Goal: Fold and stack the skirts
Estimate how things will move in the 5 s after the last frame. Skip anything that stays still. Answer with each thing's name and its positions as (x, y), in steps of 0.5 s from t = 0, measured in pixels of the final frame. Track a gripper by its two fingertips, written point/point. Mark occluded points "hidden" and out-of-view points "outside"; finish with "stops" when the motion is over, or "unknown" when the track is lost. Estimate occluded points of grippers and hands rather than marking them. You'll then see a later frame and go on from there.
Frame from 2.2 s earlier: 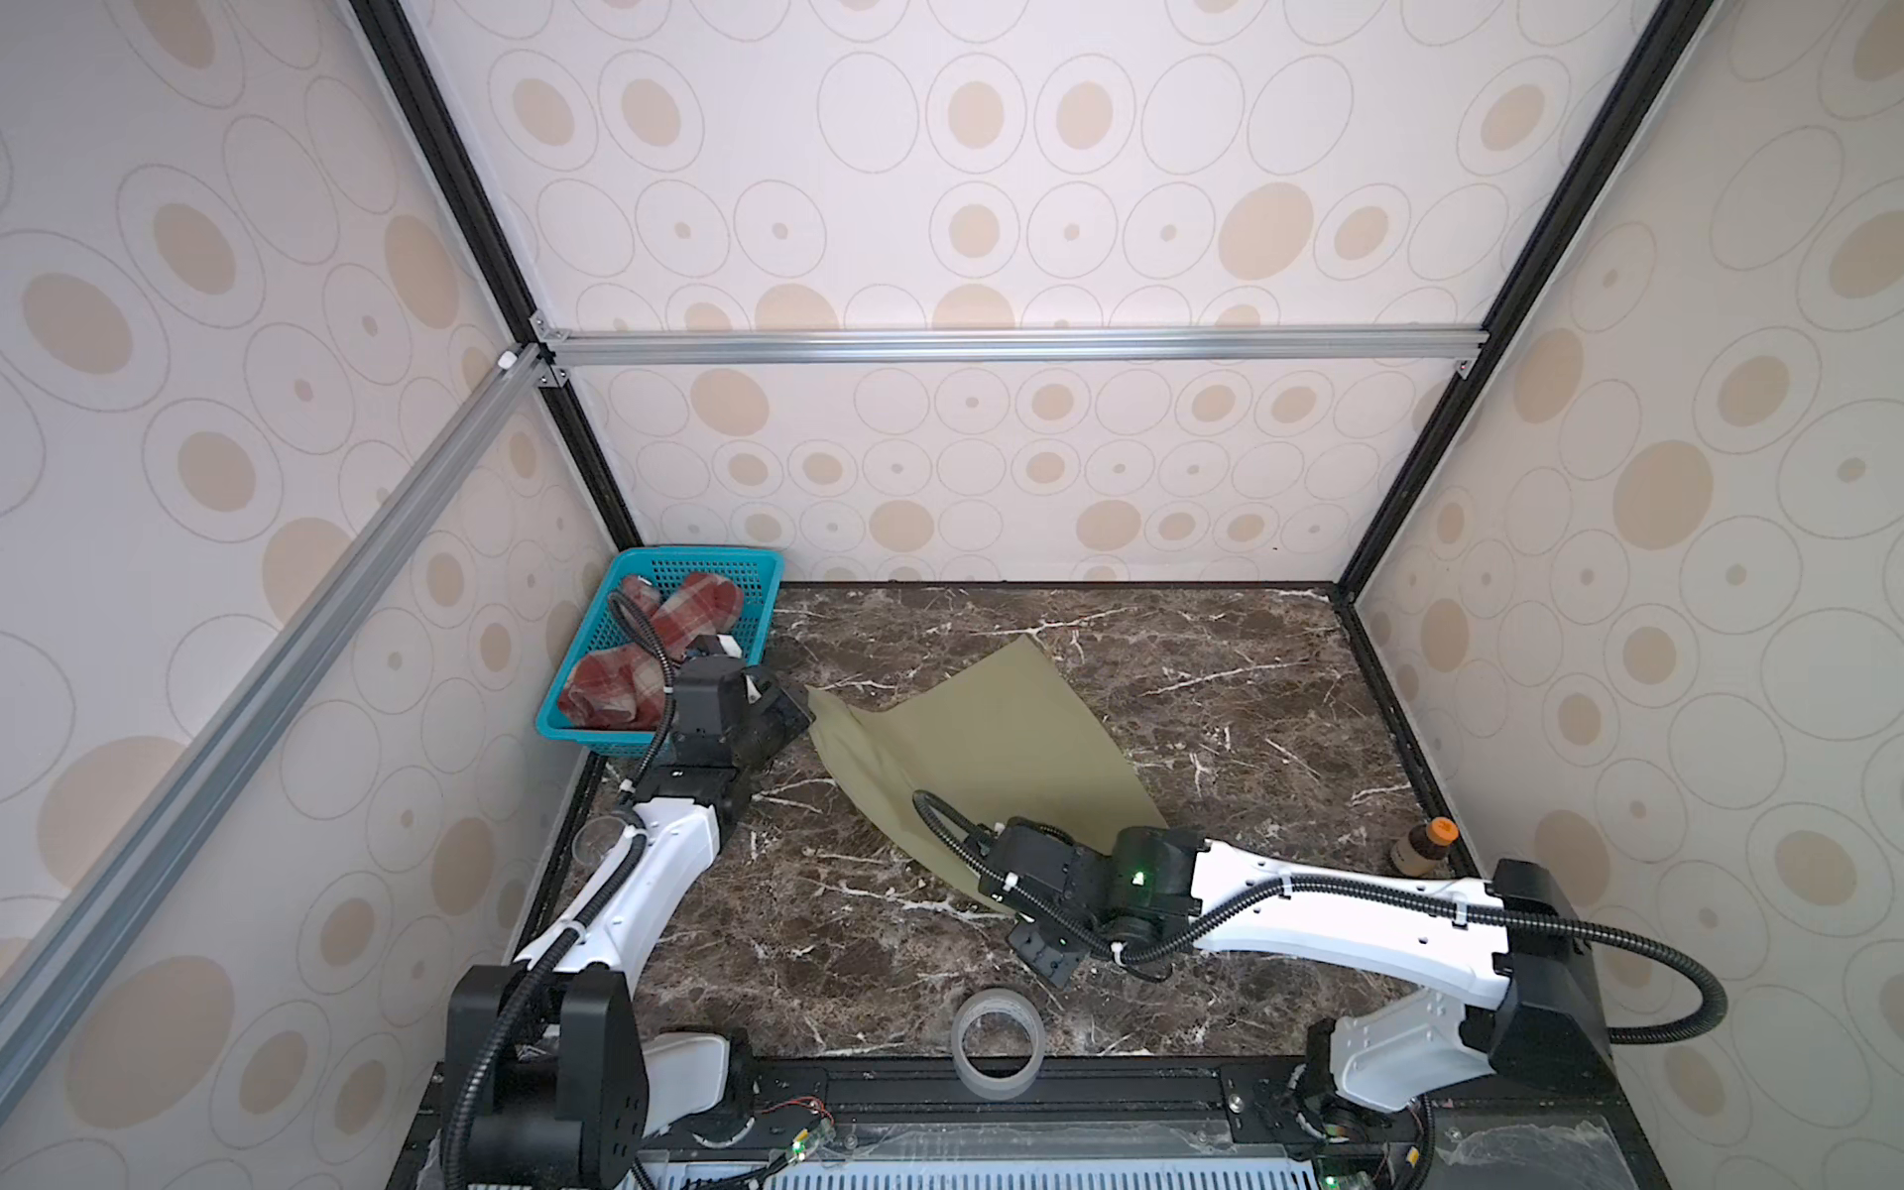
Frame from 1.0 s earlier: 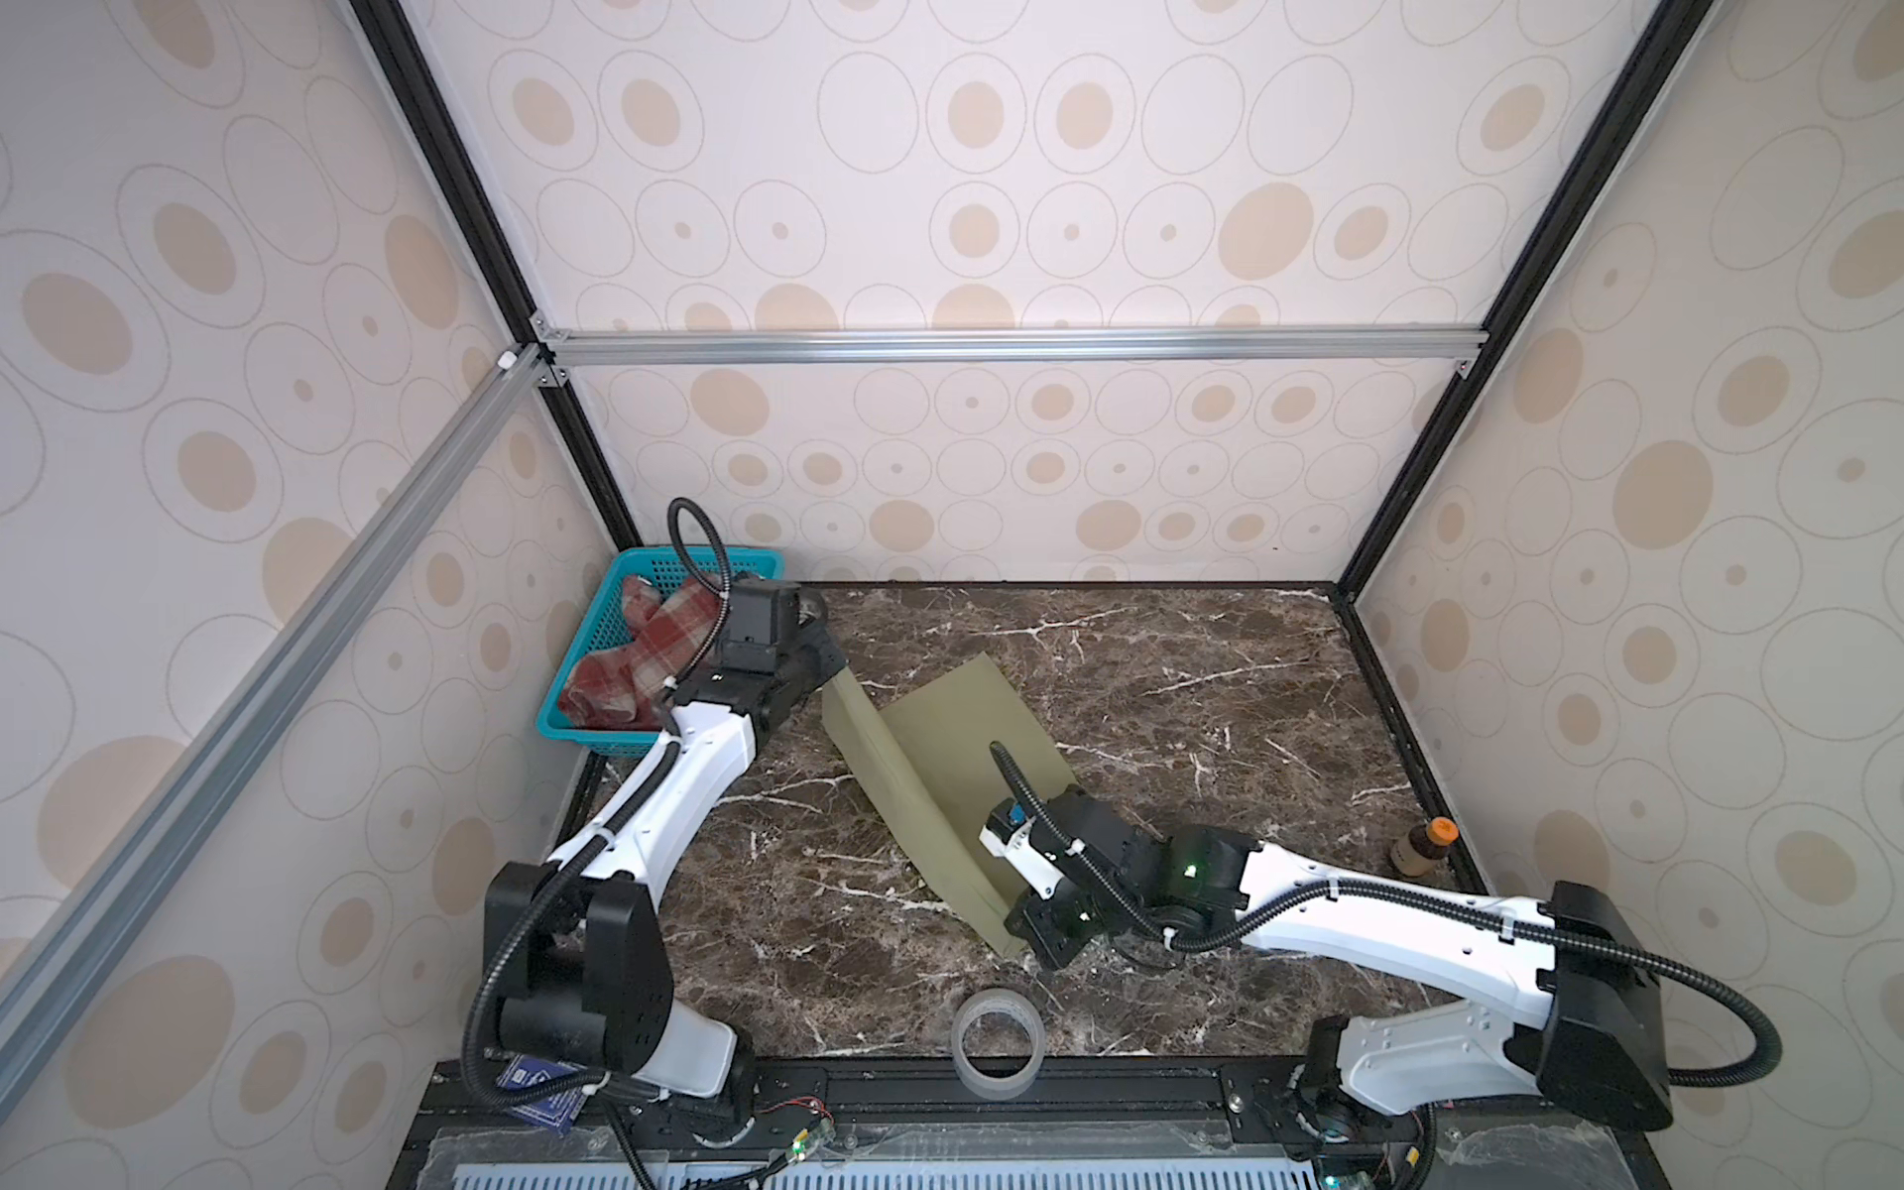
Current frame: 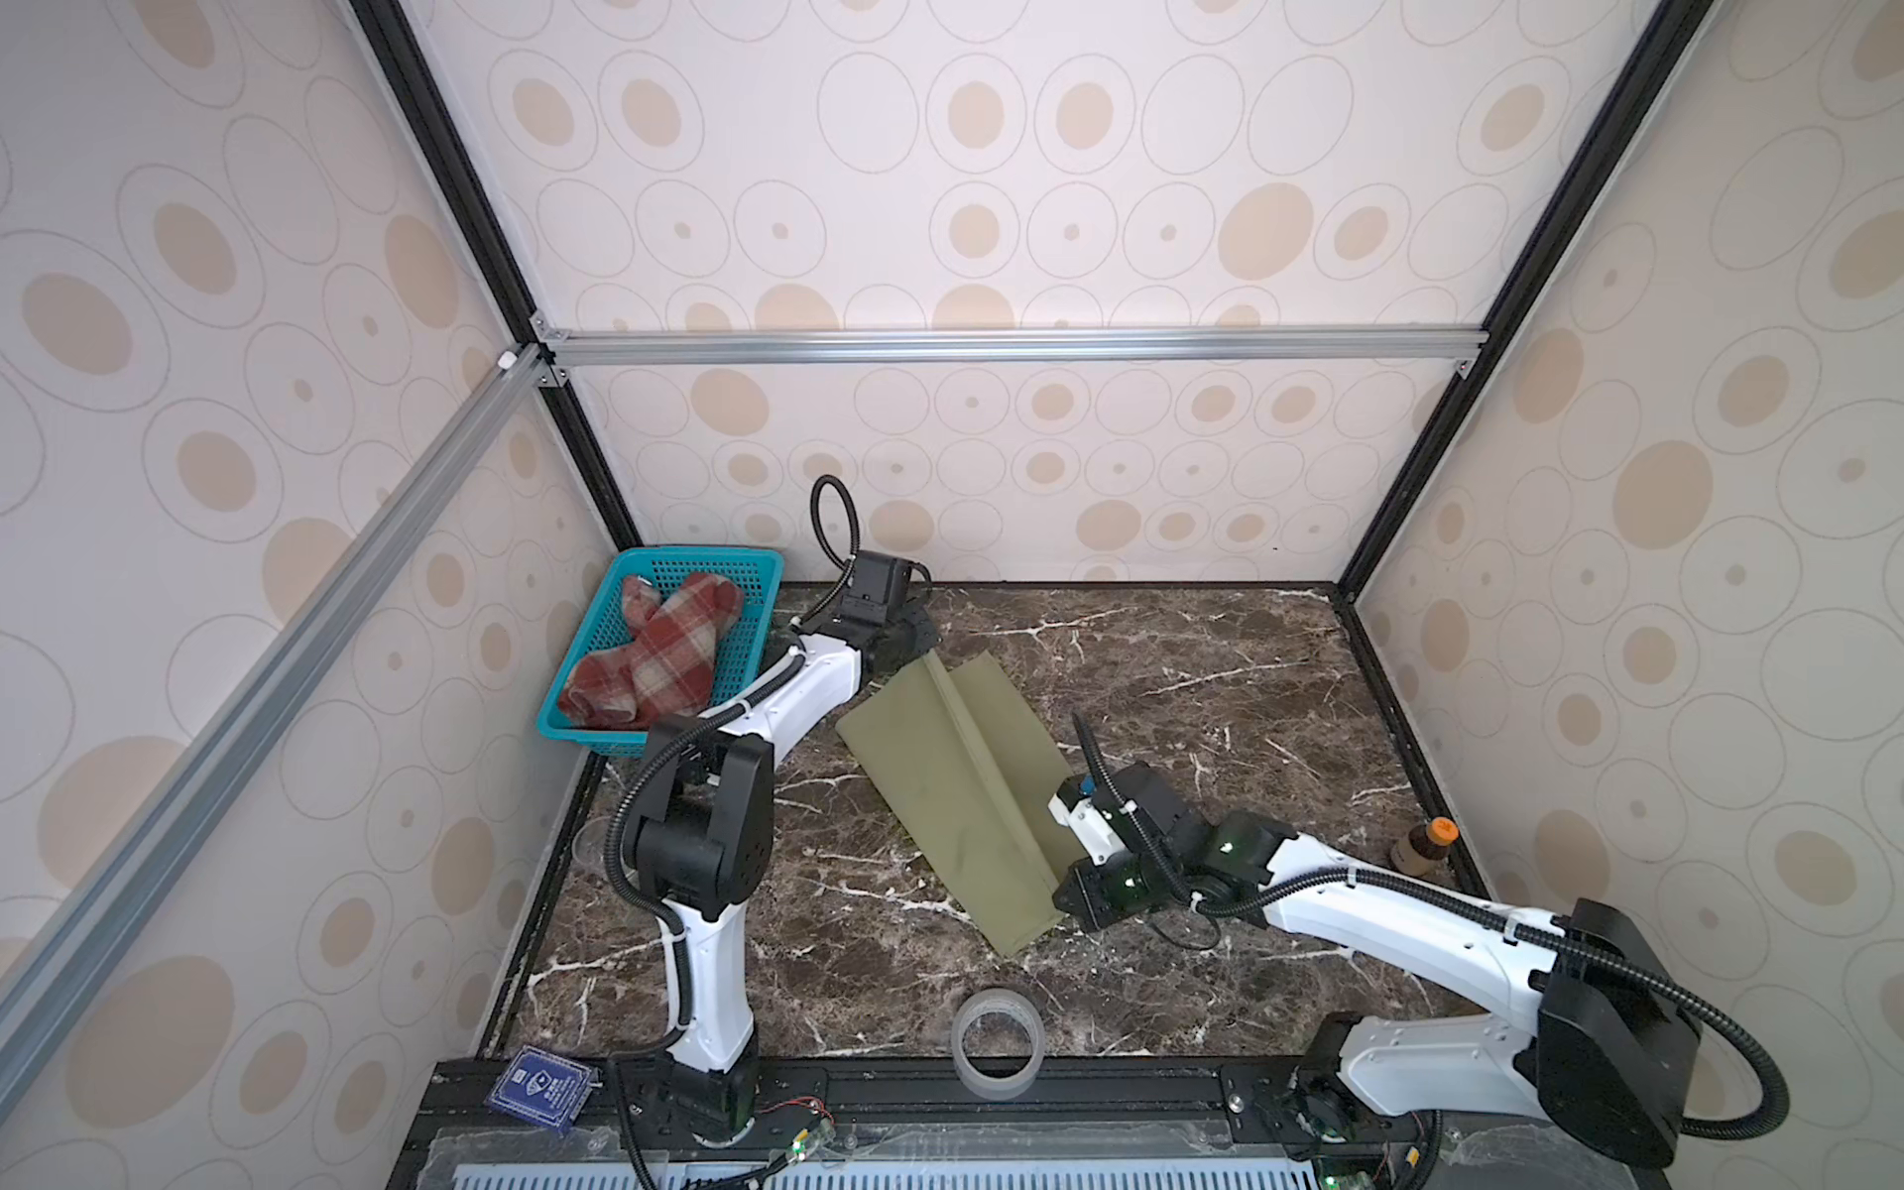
olive green skirt: (967, 788) (973, 788) (976, 787) (980, 786) (984, 784) (985, 781) (974, 772) (956, 763) (945, 769) (926, 782) (919, 791)
robot's left gripper: (916, 632)/(918, 631) (941, 633)/(943, 632) (953, 630)/(955, 629) (955, 633)/(957, 632) (954, 637)/(956, 636) (957, 638)/(958, 637) (928, 630)/(930, 629) (841, 620)/(842, 619) (784, 662)/(786, 661) (757, 675)/(759, 673) (789, 679)/(791, 678)
robot's right gripper: (1058, 900)/(1059, 900) (1068, 899)/(1070, 899) (1077, 895)/(1079, 895) (1080, 883)/(1081, 883) (1086, 874)/(1087, 874) (1093, 865)/(1094, 865) (1079, 856)/(1080, 855) (1017, 871)/(1018, 871) (974, 920)/(975, 919) (947, 934)/(948, 933) (972, 915)/(973, 914)

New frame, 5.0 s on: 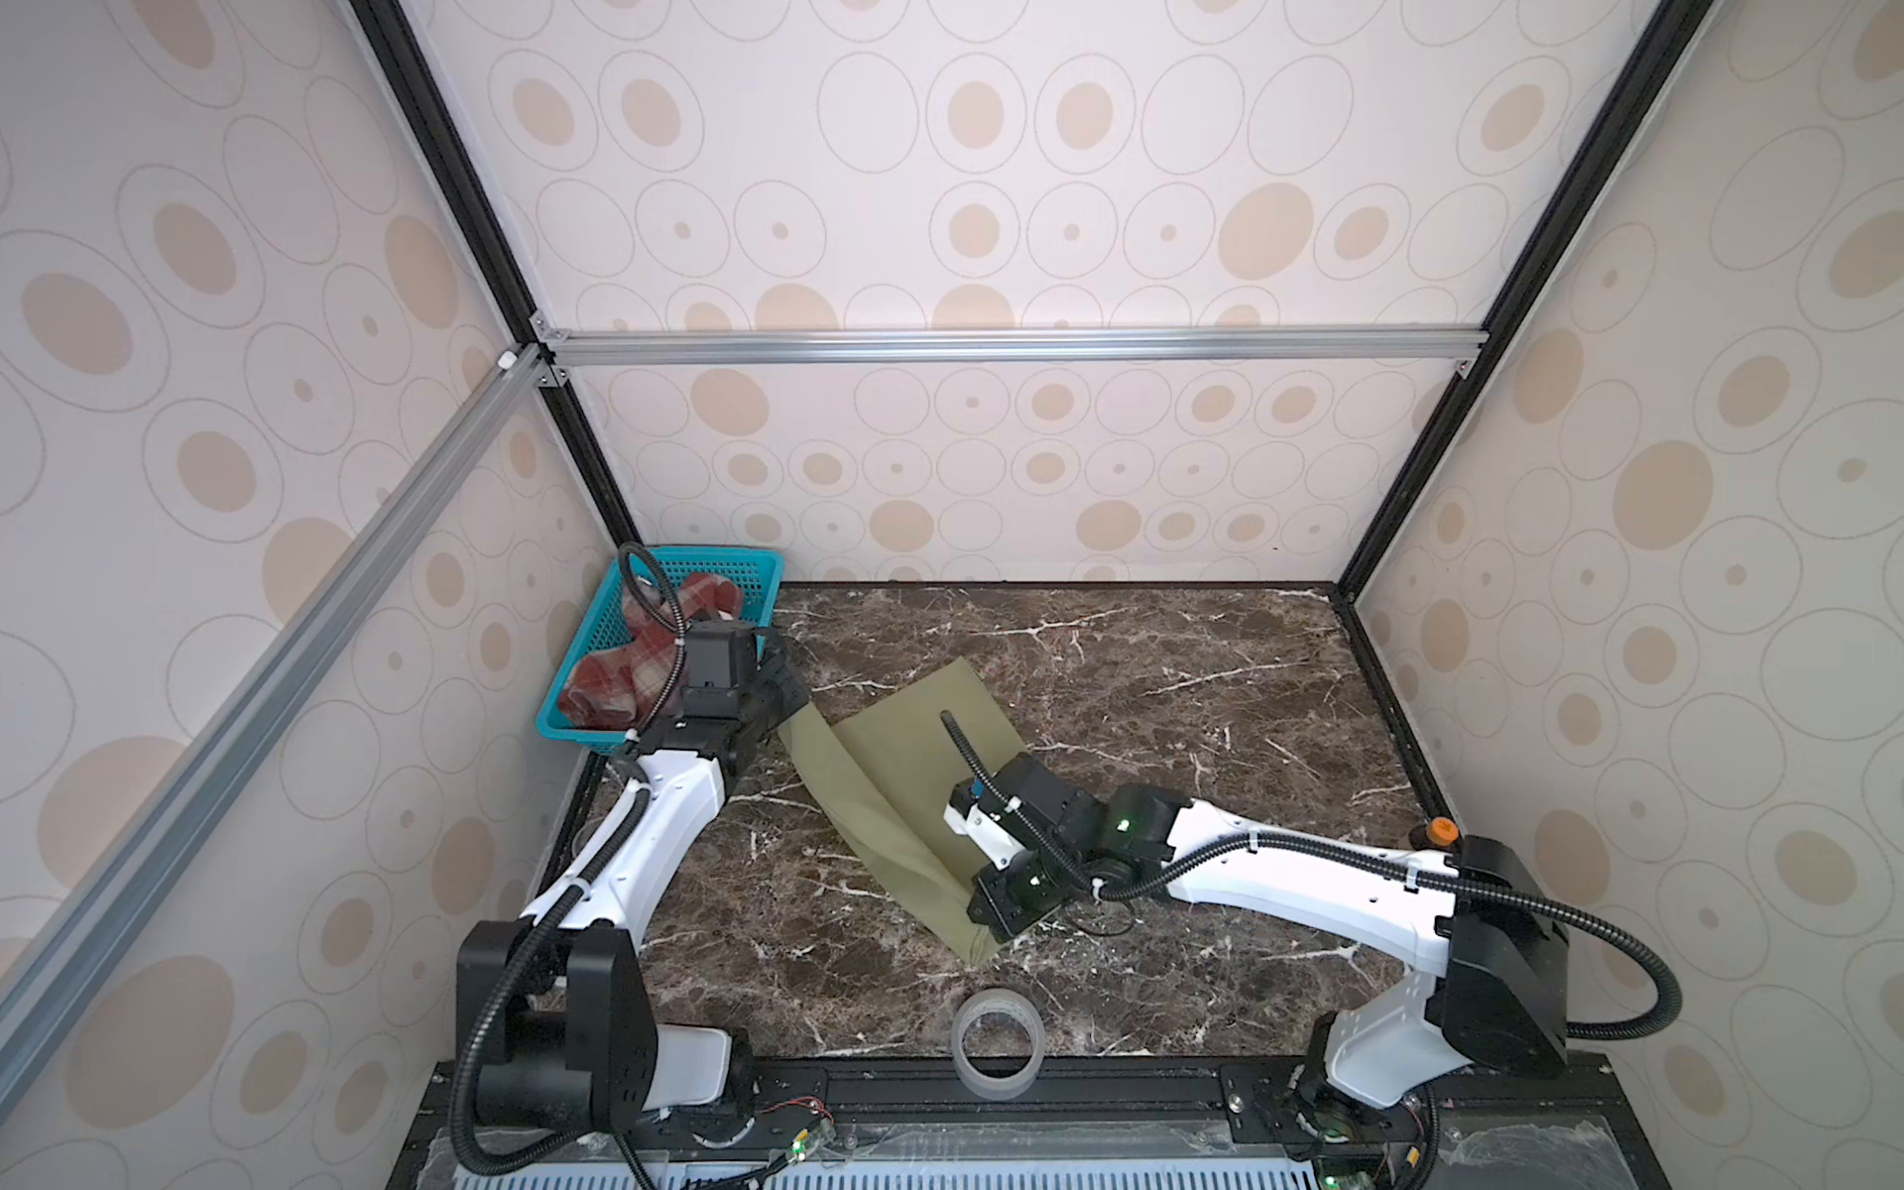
olive green skirt: (919, 791) (931, 791) (944, 783) (954, 779) (961, 781) stops
robot's left gripper: (789, 679)/(791, 678) (871, 632)/(872, 631) (908, 621)/(910, 619) (931, 626)/(933, 625) (942, 633)/(944, 632) (944, 643)/(946, 643) stops
robot's right gripper: (972, 915)/(973, 914) (1010, 895)/(1011, 894) (1036, 875)/(1037, 875) (1051, 870)/(1052, 870) (1057, 877)/(1059, 877) (1061, 875)/(1062, 875) stops

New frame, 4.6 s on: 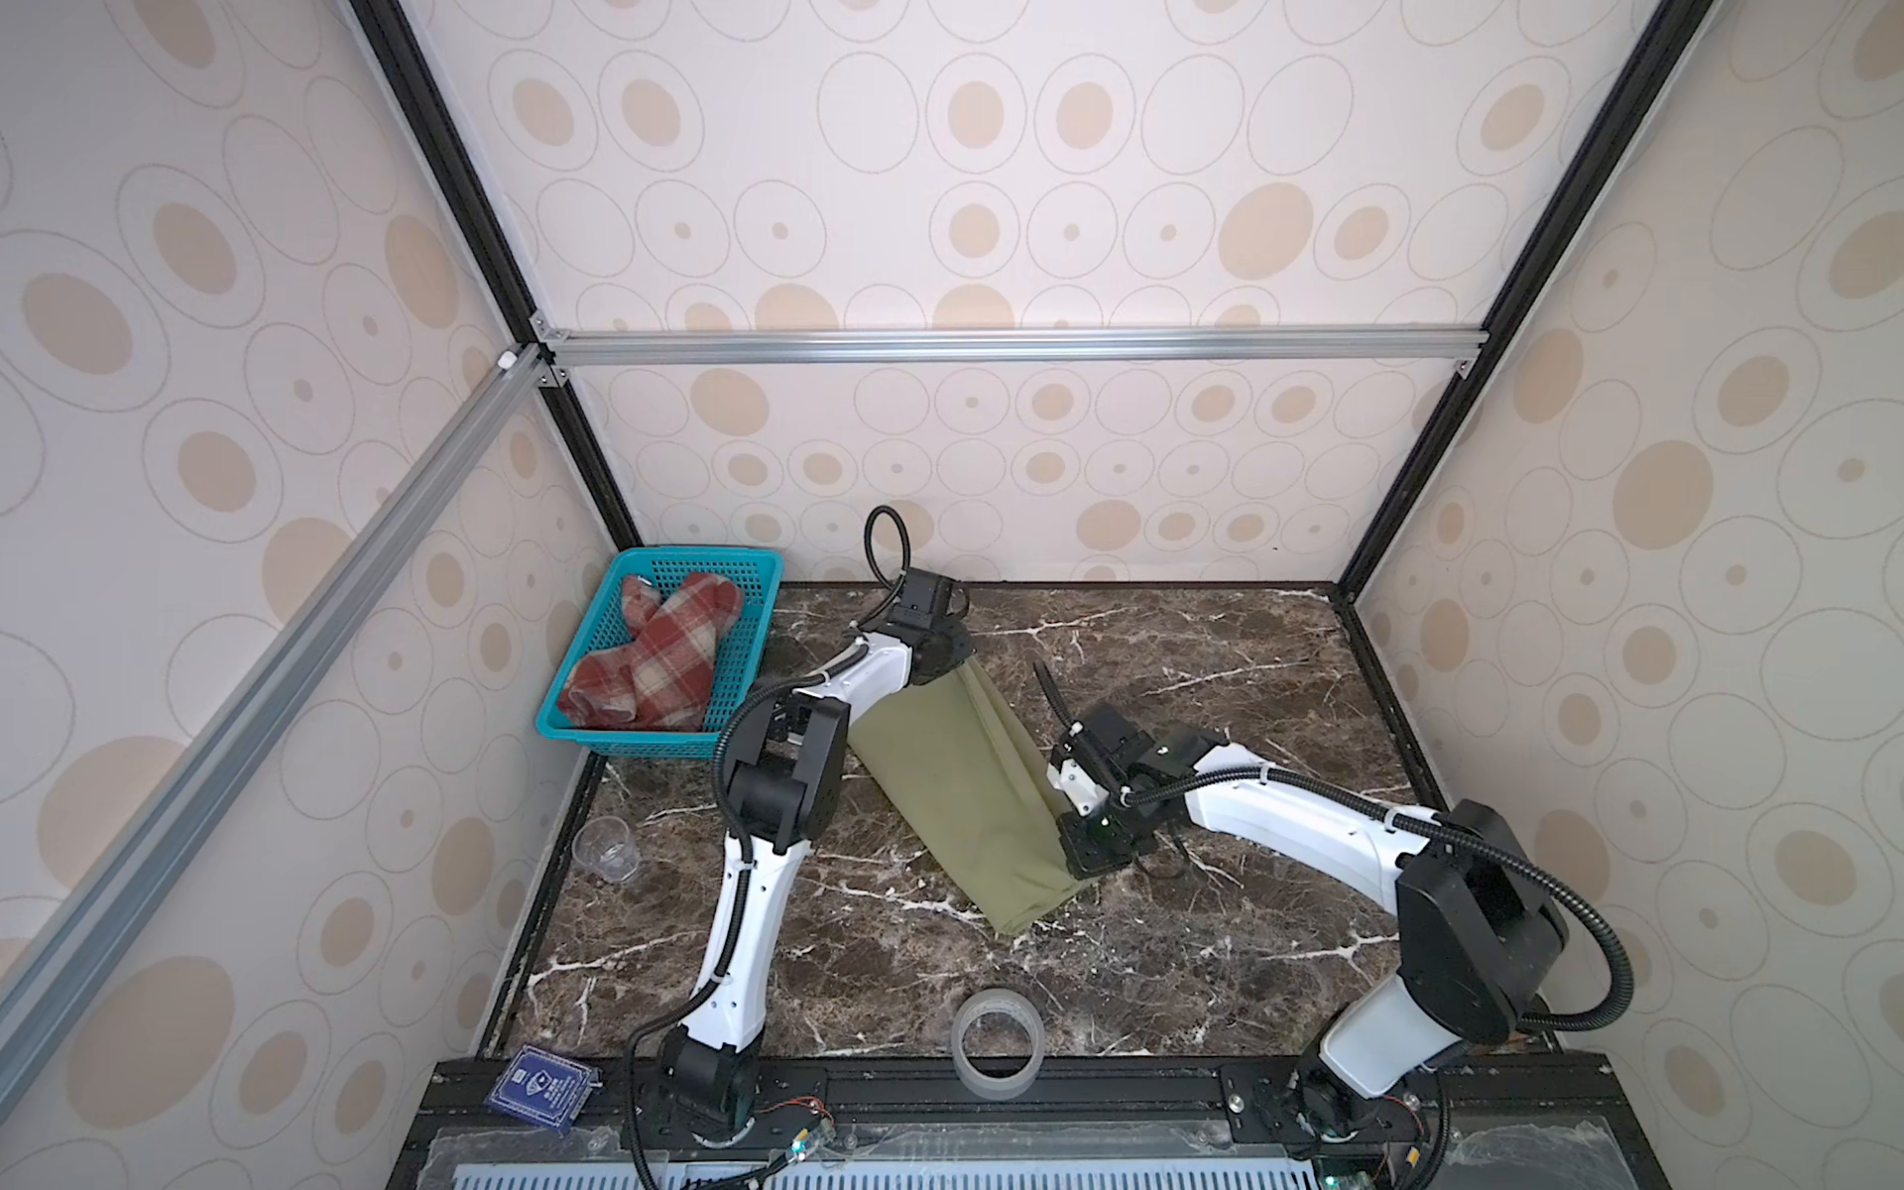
robot's left gripper: (956, 649)/(957, 648) (952, 650)/(954, 649) (947, 653)/(955, 648) (941, 658)/(956, 649) (936, 643)/(952, 634) (957, 654)/(964, 651) (973, 660)/(979, 657) (974, 660)/(980, 657) (975, 660)/(977, 659) (970, 685)/(971, 684) (980, 679)/(982, 678)
robot's right gripper: (1072, 868)/(1074, 867) (1073, 869)/(1075, 869) (1074, 870)/(1075, 870) (1068, 870)/(1084, 864) (1068, 866)/(1088, 859) (1070, 864)/(1088, 858) (1081, 859)/(1082, 859) (1084, 848)/(1085, 847) (1085, 847)/(1088, 846) (1078, 839)/(1096, 832) (1066, 816)/(1068, 815)

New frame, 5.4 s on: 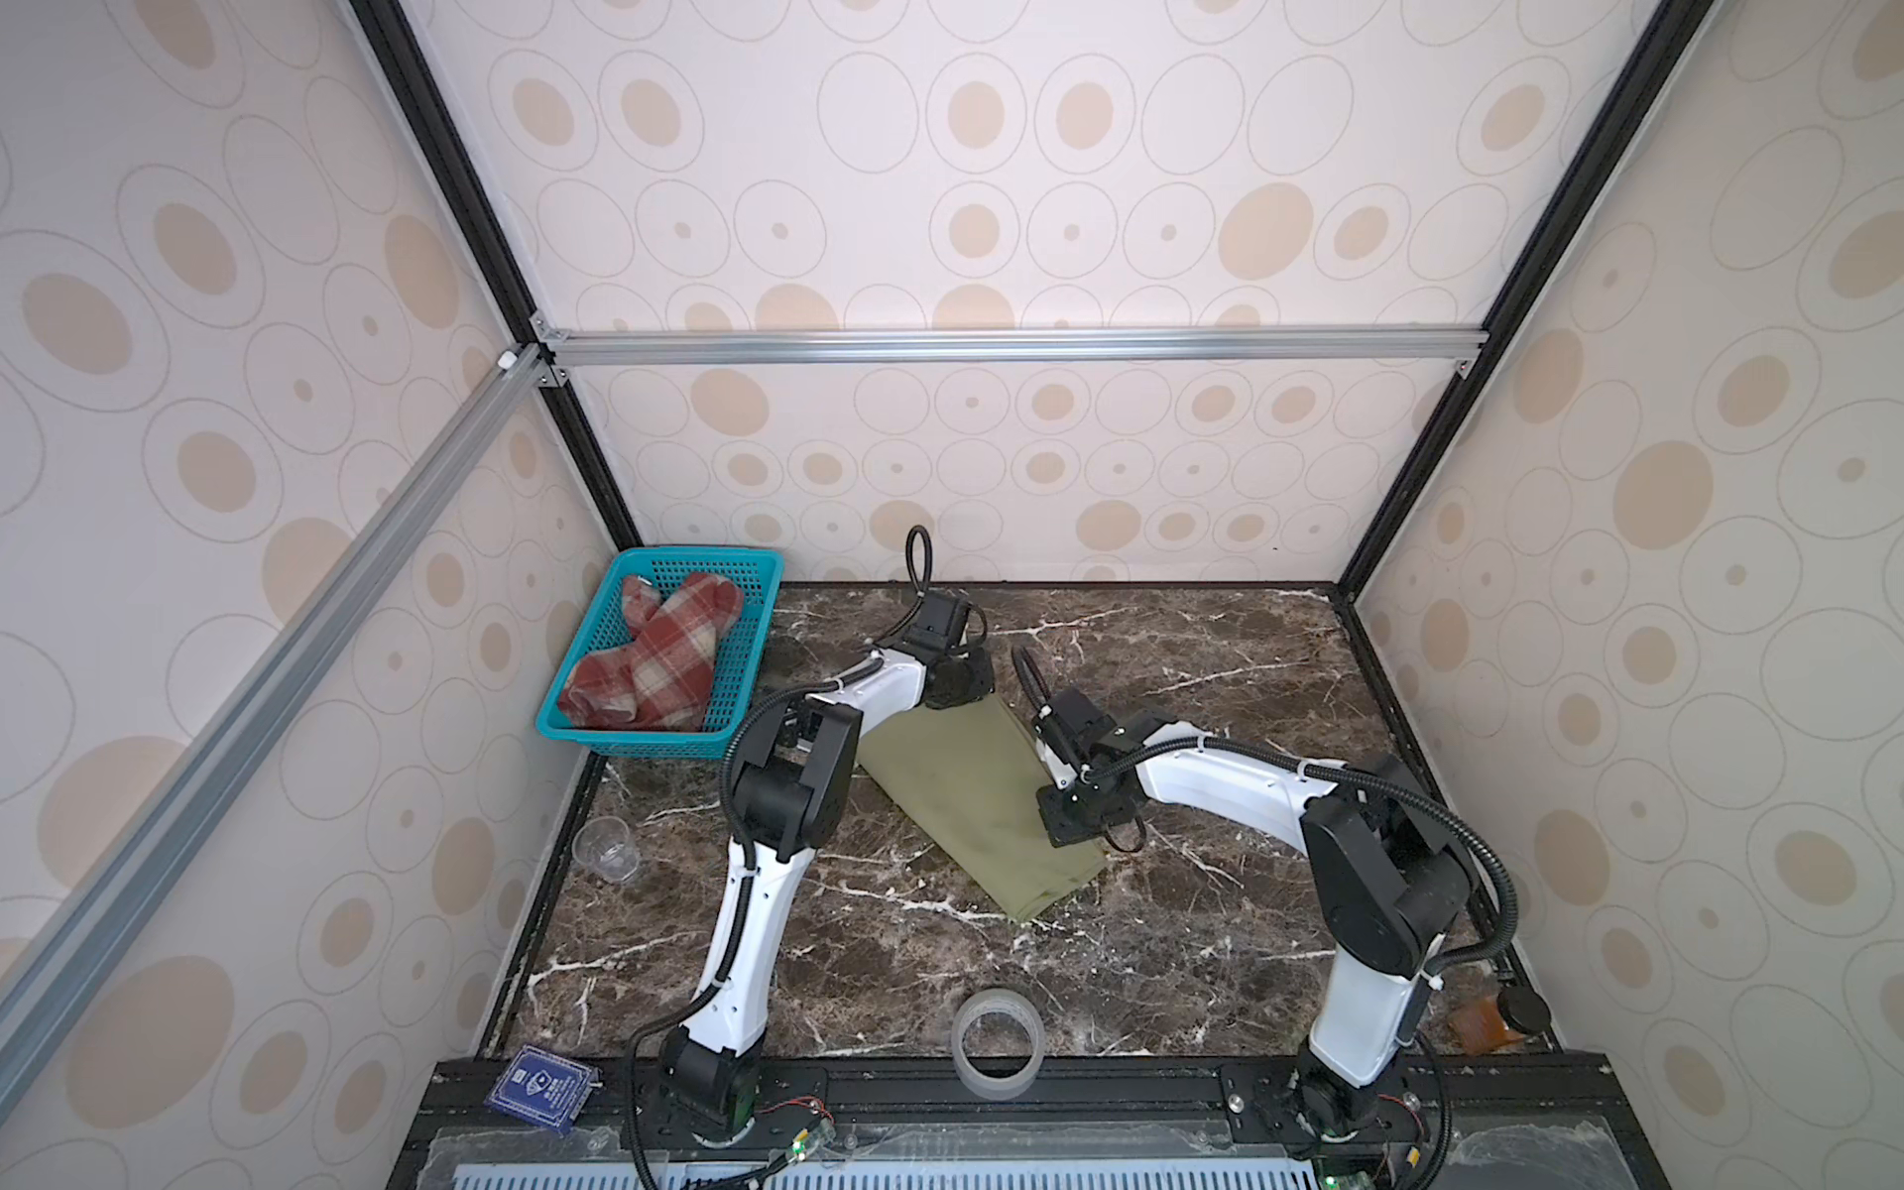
olive green skirt: (979, 794) (975, 789) (970, 779) (967, 771) stops
robot's left gripper: (983, 684)/(985, 683) (979, 676)/(981, 675) (939, 677)/(941, 677) (903, 652)/(905, 651) (904, 700)/(906, 699) (899, 727)/(900, 726) (890, 749)/(891, 748) (888, 747)/(890, 746) (869, 755)/(871, 755) (860, 777)/(862, 776) (855, 781)/(857, 781)
robot's right gripper: (1062, 831)/(1063, 831) (1070, 828)/(1071, 827) (1075, 806)/(1077, 806) (1077, 791)/(1078, 791) (1086, 809)/(1088, 809) (1083, 830)/(1084, 830) (1085, 795)/(1087, 795) (1089, 764)/(1091, 764) (1070, 818)/(1071, 817) (1072, 842)/(1073, 841) (1075, 845)/(1077, 844)

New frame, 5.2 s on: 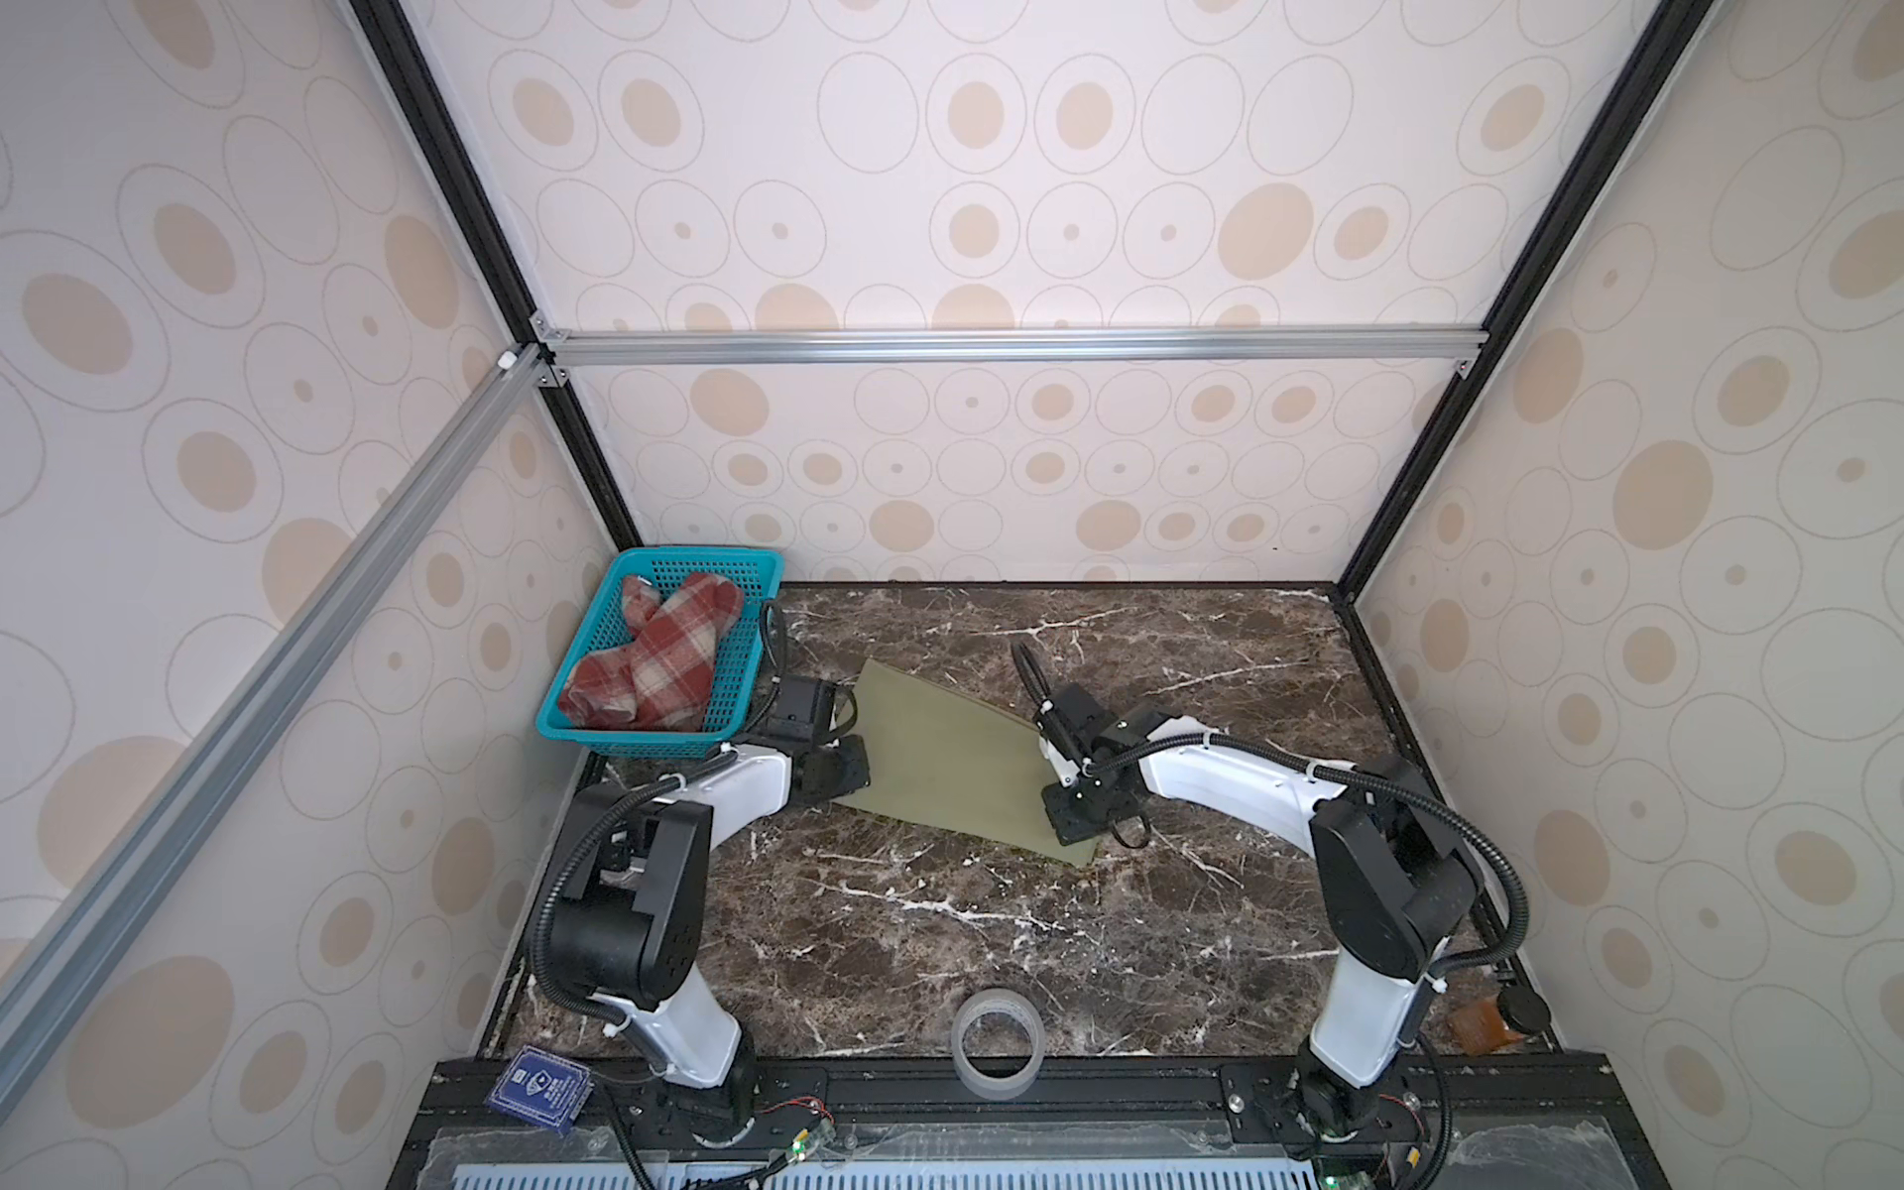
olive green skirt: (955, 762) (958, 765) (952, 765) (952, 765) (948, 766) (945, 770) (942, 778) (939, 790) stops
robot's left gripper: (851, 773)/(853, 773) (931, 778)/(933, 778) (942, 807)/(944, 807) (932, 801)/(934, 801) (864, 775)/(866, 774) (844, 793)/(846, 793) (836, 819)/(838, 818) (828, 855)/(830, 854) (837, 770)/(839, 770) (932, 760)/(934, 760) (1010, 751)/(1012, 751)
robot's right gripper: (1071, 829)/(1072, 828) (1043, 824)/(1045, 824) (1049, 855)/(1050, 854) (1053, 857)/(1054, 857) (1067, 857)/(1069, 857) (1073, 863)/(1075, 862) (1074, 858)/(1076, 858) (1078, 849)/(1079, 849) (1092, 845)/(1093, 845) (1101, 835)/(1103, 835) (1101, 799)/(1128, 803)

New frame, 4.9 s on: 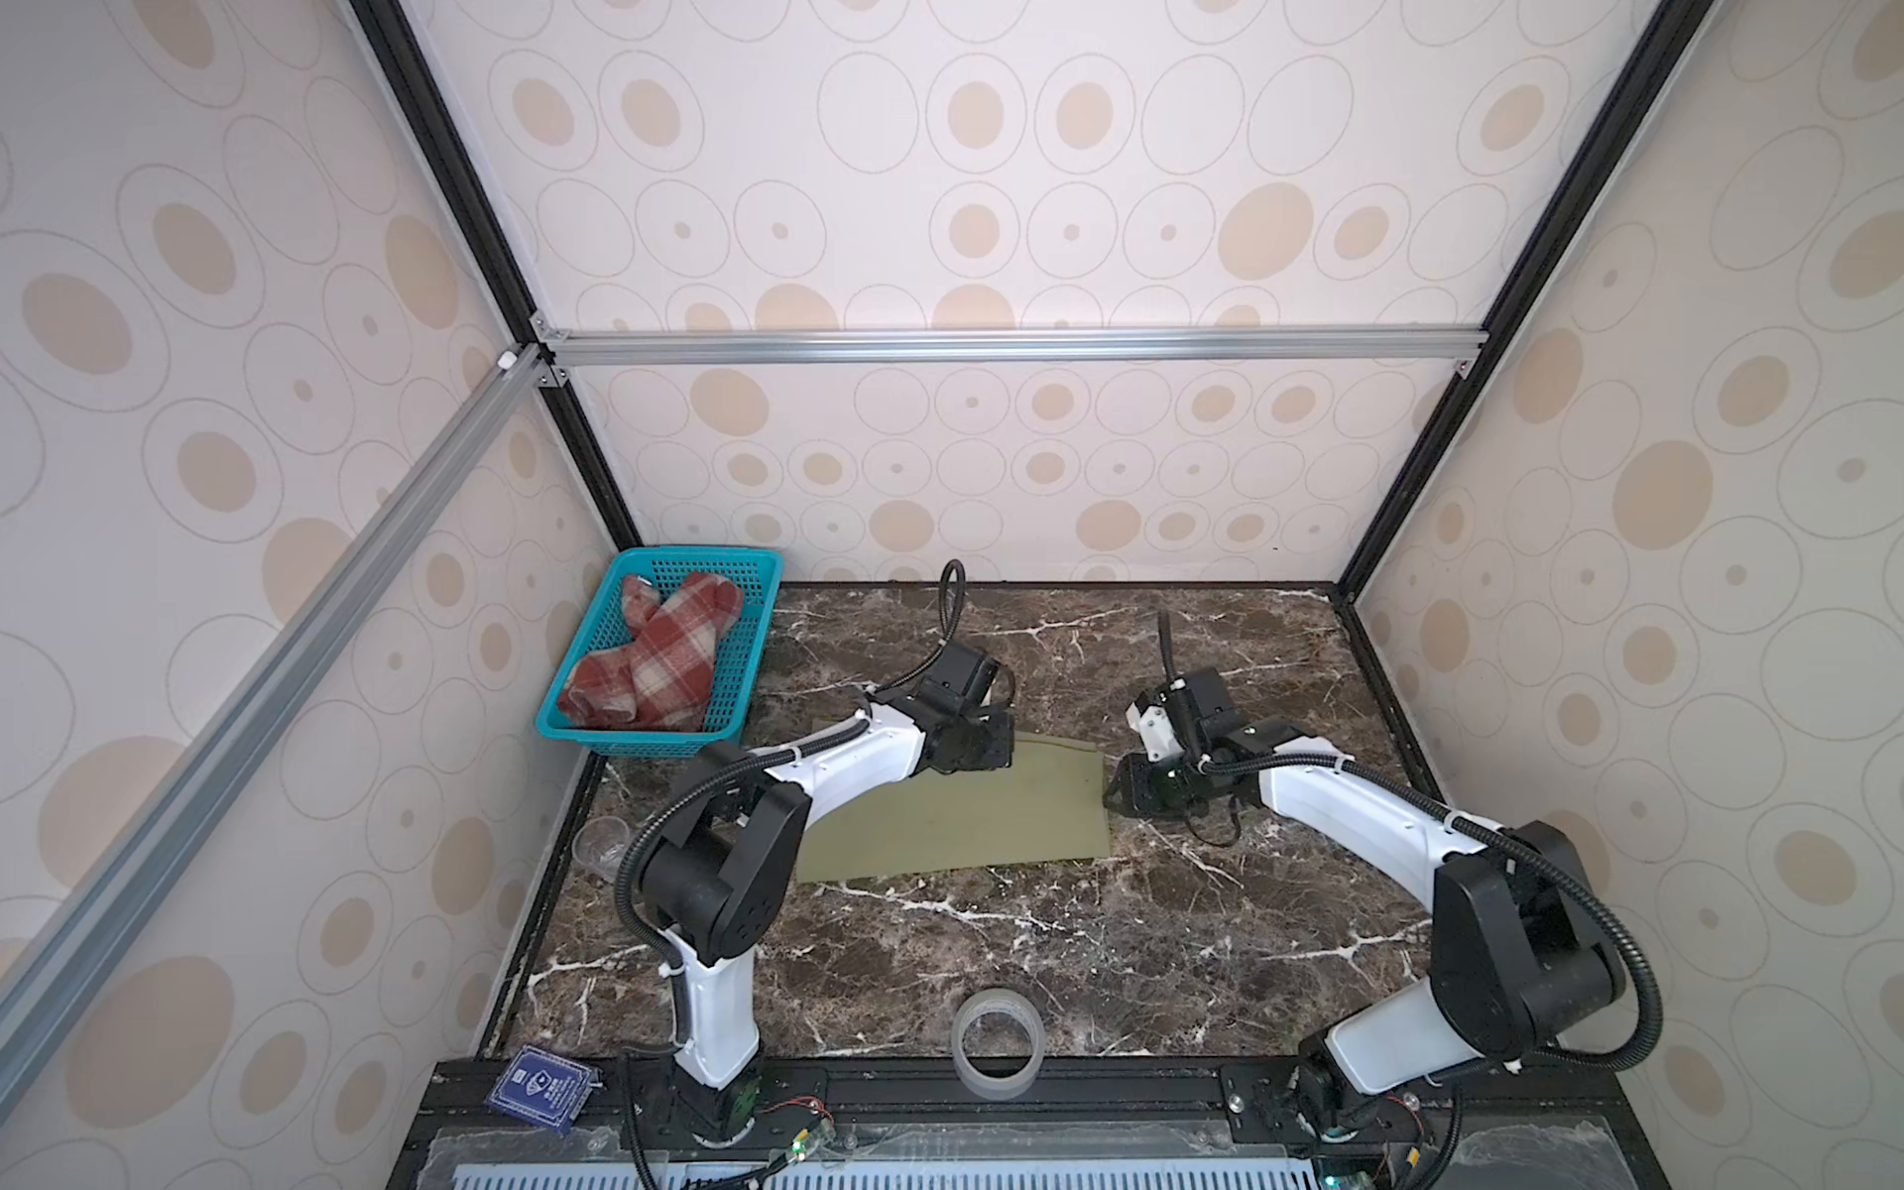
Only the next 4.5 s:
robot's left gripper: (1000, 749)/(1002, 749) (1036, 763)/(1038, 763) (1033, 803)/(1035, 804) (1040, 815)/(1042, 816) stops
robot's right gripper: (1105, 802)/(1129, 804) (1087, 817)/(1116, 824) (1089, 817)/(1118, 824) (1084, 815)/(1110, 821) (1076, 805)/(1099, 811) (1069, 798)/(1089, 804) (1062, 797)/(1081, 803) (1062, 798)/(1082, 804) (1060, 805)/(1080, 809) (1061, 815)/(1063, 815)

